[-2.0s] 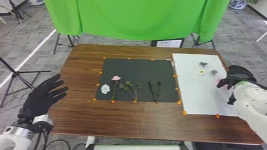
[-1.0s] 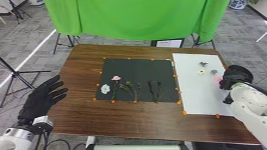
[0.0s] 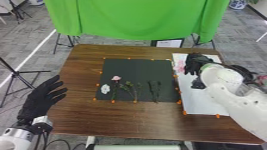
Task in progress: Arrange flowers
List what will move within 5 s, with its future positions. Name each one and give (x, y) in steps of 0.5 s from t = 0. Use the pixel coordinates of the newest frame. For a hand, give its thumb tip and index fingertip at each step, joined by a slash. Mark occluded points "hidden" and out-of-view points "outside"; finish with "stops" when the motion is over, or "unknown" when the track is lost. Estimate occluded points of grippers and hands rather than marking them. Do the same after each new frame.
large pink flower: (181, 67) (154, 71) (127, 75) (128, 78) (129, 81) stops
right robot hand: (187, 74)/(185, 71) (161, 76)/(158, 74) (134, 79)/(131, 76) (134, 82)/(130, 79) (134, 84)/(130, 82) (149, 81)/(144, 80) (175, 74)/(169, 74) (201, 68)/(194, 68) (203, 76)/(198, 76) (201, 76)/(197, 75) (174, 77)/(171, 75)

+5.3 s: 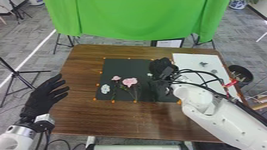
pale yellow flower: (151, 75) (142, 75) (142, 76) (143, 79) (142, 83) stops
round grey-blue flower: (214, 72) (214, 72) (214, 72) (214, 72) (214, 72) hidden hidden hidden hidden hidden (162, 68)
right robot hand: (154, 78)/(151, 75) (145, 78)/(142, 75) (146, 79)/(142, 76) (147, 80)/(143, 78) (148, 82)/(142, 80) (168, 75)/(161, 73) (192, 65)/(184, 64) (210, 72)/(203, 73) (215, 79)/(210, 79) (198, 76)/(195, 74) (166, 71)/(163, 68)

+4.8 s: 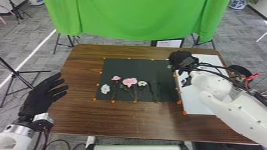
round grey-blue flower: (170, 67) (149, 71) (152, 73) (154, 72) (154, 73) (155, 75) (156, 76) stops
right robot hand: (174, 70)/(171, 67) (153, 73)/(150, 70) (155, 75)/(151, 73) (157, 74)/(154, 72) (157, 75)/(154, 73) (158, 76)/(155, 74) (168, 70)/(163, 69) (183, 61)/(177, 60) (192, 62)/(186, 62) (199, 67)/(194, 67) (203, 71)/(200, 72)

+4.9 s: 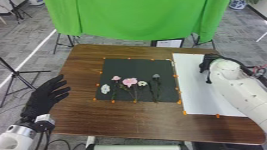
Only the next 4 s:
dark blue-purple flower: hidden hidden hidden (169, 85) (166, 86) (163, 88) stops
left robot hand: (68, 94)/(70, 88) (68, 94)/(70, 88) (69, 93)/(70, 88) (69, 93)/(71, 87) (69, 93)/(71, 87) (69, 93)/(71, 87) (70, 91)/(71, 84) (72, 88)/(71, 81) (73, 87)/(71, 79)
right robot hand: (204, 70)/(201, 72) (199, 73)/(196, 72) (183, 76)/(180, 74) (174, 85)/(170, 83) (171, 88)/(167, 85) (169, 89)/(166, 86) (175, 83)/(174, 78) (183, 76)/(184, 69) (188, 72)/(190, 63)

